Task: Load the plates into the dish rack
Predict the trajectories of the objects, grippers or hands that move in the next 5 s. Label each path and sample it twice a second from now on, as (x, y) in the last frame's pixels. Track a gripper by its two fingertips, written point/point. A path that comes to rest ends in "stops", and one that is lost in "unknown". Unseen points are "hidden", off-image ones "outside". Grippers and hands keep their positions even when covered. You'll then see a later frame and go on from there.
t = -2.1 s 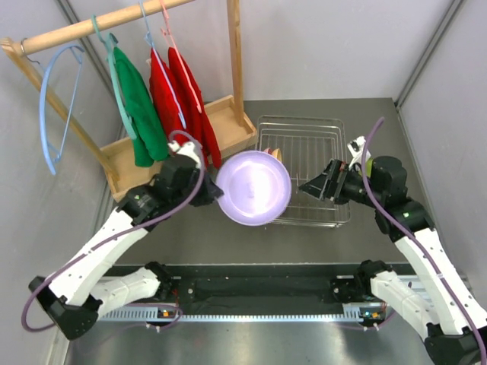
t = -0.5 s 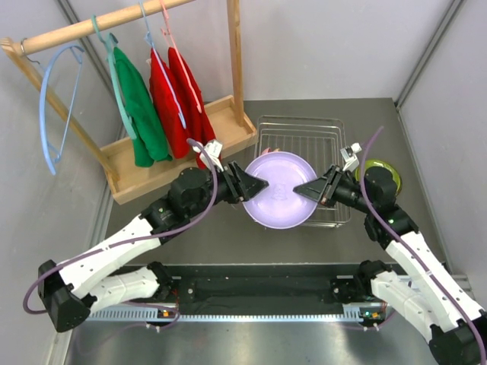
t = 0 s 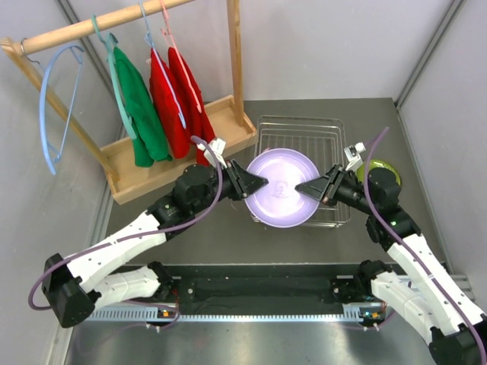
purple plate: (282, 188) (283, 164) (290, 159) (288, 160) (287, 162) (287, 165) (287, 164) (286, 166) (286, 169) (286, 175) (284, 179)
robot's left gripper: (264, 181)/(267, 181) (262, 157)/(267, 157) (270, 149)/(275, 150) (271, 149)/(276, 150) (275, 152)/(280, 153) (275, 156)/(280, 157) (275, 155)/(280, 156) (271, 154)/(276, 155) (272, 158)/(279, 160) (260, 155)/(286, 159) (234, 149)/(267, 150)
robot's right gripper: (296, 186)/(298, 187) (315, 187)/(332, 195) (333, 189)/(355, 199) (336, 189)/(359, 200) (337, 190)/(359, 200) (339, 190)/(363, 201) (342, 191)/(365, 202) (342, 190)/(365, 202) (342, 191)/(365, 202) (337, 197)/(362, 208) (325, 205)/(348, 216)

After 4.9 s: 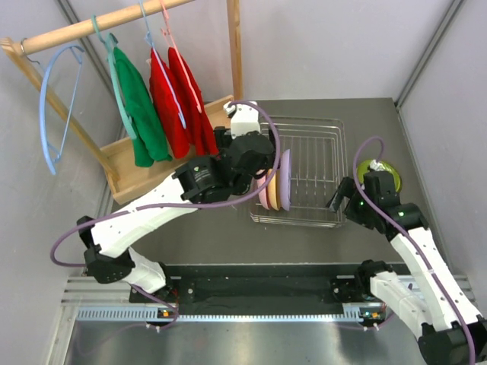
purple plate: (285, 180) (280, 176) (275, 173) stops
wire dish rack: (299, 172) (295, 170) (291, 167) stops
pink plate: (264, 179) (259, 174) (254, 169) stops
orange plate: (274, 179) (269, 175) (264, 171) stops
robot's left gripper: (238, 146)/(272, 146) (220, 155)/(252, 152) (224, 156)/(255, 153) (227, 160)/(258, 160) (228, 162)/(258, 164) (225, 163)/(251, 163) (227, 163)/(253, 162) (226, 163)/(252, 162) stops
robot's right gripper: (328, 205)/(352, 216) (314, 201)/(334, 212) (311, 194)/(332, 205) (353, 182)/(377, 197) (374, 183)/(386, 201) (375, 184)/(383, 199) (374, 188)/(380, 198) (374, 189)/(378, 196) (372, 192)/(376, 199) (376, 196)/(376, 196) (379, 192)/(385, 200)

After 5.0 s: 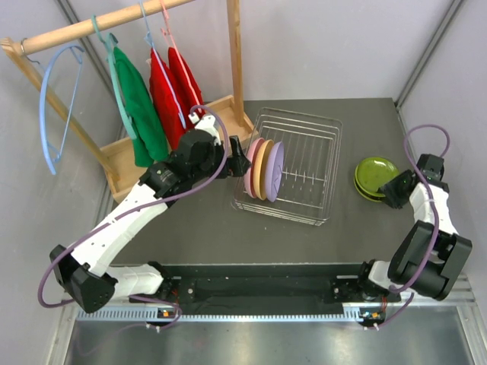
clear glass plate: (377, 176) (376, 176) (372, 172) (361, 170) (356, 170) (357, 170) (357, 169) (359, 168) (364, 165) (364, 158) (347, 160)
lime green plate: (377, 177) (376, 177) (372, 174) (361, 172) (356, 171) stops
dark yellow-rimmed plate: (377, 182) (376, 182) (372, 181) (361, 178) (355, 177) stops
robot's left gripper: (223, 165)/(249, 164) (223, 167)/(249, 165) (223, 167)/(249, 165) (223, 167)/(249, 166) (222, 167)/(248, 165) (221, 167)/(247, 165) (222, 167)/(248, 165) (223, 168)/(248, 166) (225, 168)/(250, 166) (232, 168)/(255, 166) (254, 165)/(274, 161)
robot's right gripper: (379, 192)/(384, 199) (388, 184)/(399, 197) (374, 187)/(386, 197) (367, 189)/(370, 191) (372, 191)/(372, 191) (374, 175)/(386, 184) (375, 174)/(380, 177) (380, 176)/(381, 176) (386, 172)/(386, 172) (388, 166)/(388, 166) (369, 166)/(369, 166)

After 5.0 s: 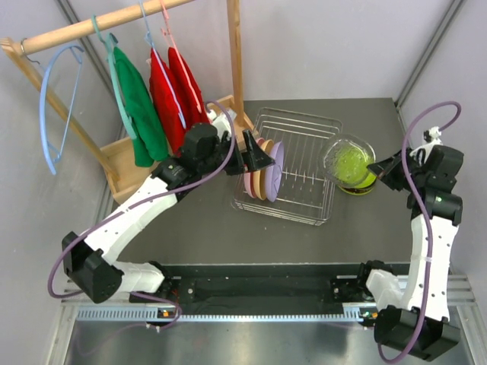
clear glass plate: (347, 160) (330, 167) (325, 172) (324, 172) (312, 163) (298, 162) (289, 168) (285, 172) (281, 175) stops
robot's left gripper: (254, 165)/(274, 161) (286, 166)/(306, 165) (306, 170)/(319, 168) (314, 168)/(316, 168) (300, 157)/(303, 158) (280, 160)/(282, 161) (277, 160)/(280, 161) (278, 164)/(280, 165) (276, 163)/(287, 167) (275, 146)/(300, 153) (257, 164)/(281, 169)
robot's right gripper: (369, 166)/(369, 166) (353, 171)/(353, 171) (347, 174)/(347, 174) (345, 175)/(347, 177) (349, 177)/(365, 188) (354, 177)/(372, 189) (354, 178)/(373, 190) (355, 178)/(373, 190) (356, 181)/(375, 195) (369, 176)/(385, 193) (374, 169)/(388, 182)

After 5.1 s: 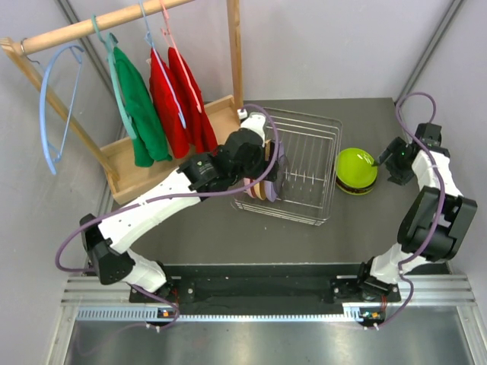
robot's left gripper: (254, 163)/(278, 167) (251, 167)/(278, 171) (242, 165)/(269, 168) (241, 167)/(268, 169) (241, 169)/(268, 171) (241, 169)/(267, 170) (238, 168)/(264, 168) (237, 169)/(263, 169) stops
robot's right gripper: (375, 166)/(389, 179) (366, 173)/(380, 183) (374, 180)/(380, 184) (379, 181)/(381, 182) (376, 183)/(383, 187) (376, 160)/(389, 167) (363, 161)/(375, 166) (378, 168)/(380, 168) (383, 169)/(385, 170) (364, 168)/(382, 175) (375, 172)/(376, 172)

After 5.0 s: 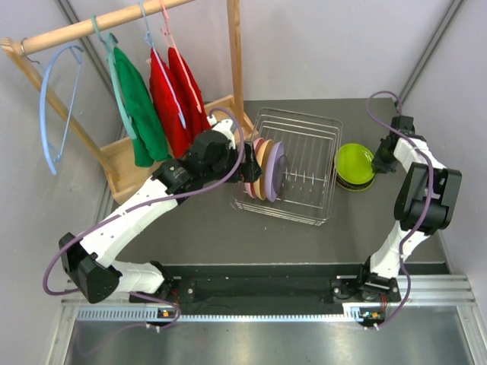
lime green plate: (355, 163) (356, 166) (356, 166) (356, 166) (354, 166) (358, 165) (359, 174) (359, 174) (358, 174) stops
robot's left gripper: (235, 171)/(261, 172) (235, 173)/(261, 173) (235, 173)/(261, 174) (237, 175)/(262, 177) (239, 177)/(264, 179) stops
robot's right gripper: (375, 172)/(376, 172) (381, 175)/(381, 175) (367, 155)/(389, 165) (360, 156)/(381, 164) (367, 165)/(371, 166) (378, 169)/(378, 169) (380, 183)/(380, 183) (372, 183)/(380, 188) (368, 185)/(375, 189) (369, 185)/(371, 187) (374, 183)/(374, 183)

